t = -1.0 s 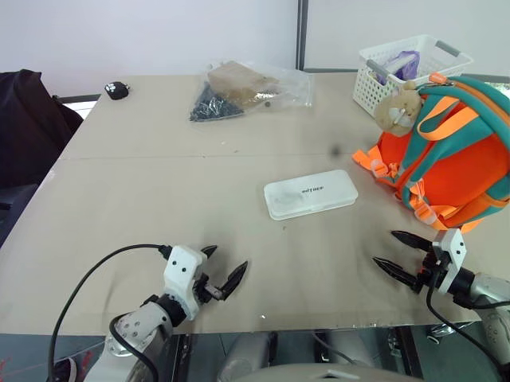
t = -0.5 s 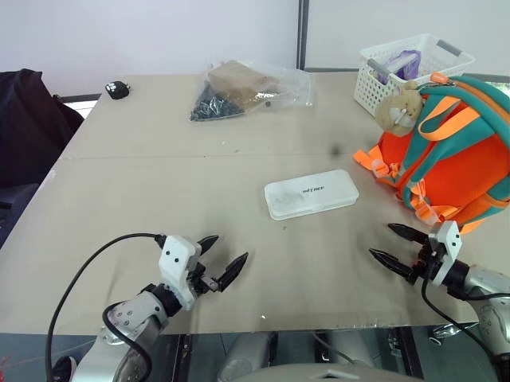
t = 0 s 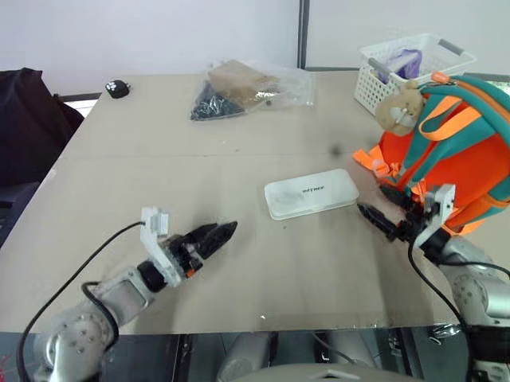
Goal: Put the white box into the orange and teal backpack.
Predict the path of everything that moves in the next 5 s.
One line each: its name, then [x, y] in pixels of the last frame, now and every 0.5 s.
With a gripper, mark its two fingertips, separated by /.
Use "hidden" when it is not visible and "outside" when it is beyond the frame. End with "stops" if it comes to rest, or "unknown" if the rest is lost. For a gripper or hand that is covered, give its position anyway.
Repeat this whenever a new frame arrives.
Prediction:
white plastic box: [311, 194] [307, 194] [304, 191] [289, 189] [285, 190] [253, 174] [250, 176] [250, 182] [248, 182] [243, 146] [237, 111]
orange and teal backpack: [451, 153] [448, 150] [448, 150] [448, 150] [444, 149] [445, 147] [445, 144] [443, 140] [439, 136] [408, 138] [377, 140]
tan plush keychain: [398, 110] [396, 108] [389, 109] [389, 109] [385, 109] [387, 109] [391, 101] [393, 91] [388, 87] [356, 108] [324, 128]
left gripper: [218, 224]/[237, 222] [254, 210]/[266, 198] [274, 199]/[286, 184] [277, 193]/[287, 184] [270, 196]/[277, 189] [241, 182]/[245, 175] [240, 183]/[244, 176] [240, 189]/[245, 181] [239, 189]/[244, 182] [234, 157]/[239, 149] [229, 125]/[234, 117]
right gripper: [357, 204]/[379, 185] [360, 183]/[365, 185] [348, 185]/[347, 196] [332, 189]/[331, 197] [335, 195]/[335, 201] [401, 155]/[437, 154] [411, 120]/[438, 126] [414, 95]/[428, 104] [410, 80]/[417, 91] [385, 94]/[392, 104] [360, 108]/[368, 117]

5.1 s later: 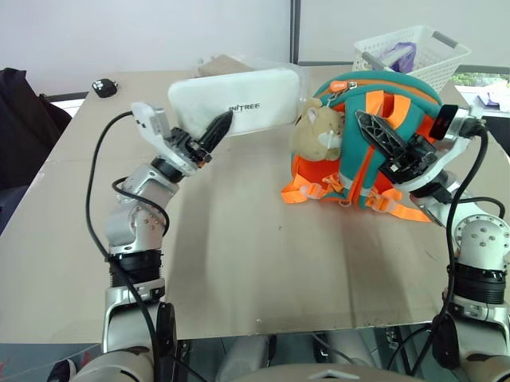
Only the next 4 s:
white plastic box: [236, 103] [287, 104] [328, 102] hidden hidden hidden hidden hidden hidden
orange and teal backpack: [371, 140] [376, 140] [381, 141] [379, 143] [377, 143] [376, 143] [375, 144] [375, 148] [376, 151]
tan plush keychain: [318, 132] [317, 130] [316, 126] [310, 118] [308, 102] [308, 98] [308, 110] [295, 149] [285, 171]
left gripper: [228, 119]/[233, 111] [283, 120]/[290, 117] [321, 116]/[330, 119] [282, 99]/[300, 106] [288, 103]/[313, 117] [285, 93]/[314, 107] [295, 103]/[316, 112] [291, 145]/[296, 148] [269, 173]/[284, 184]
right gripper: [355, 111]/[363, 119] [357, 113]/[364, 122] [357, 117]/[364, 125] [354, 119]/[362, 127] [352, 118]/[360, 126] [352, 117]/[360, 126] [351, 118]/[359, 126] [350, 120]/[358, 128] [351, 146]/[358, 155]

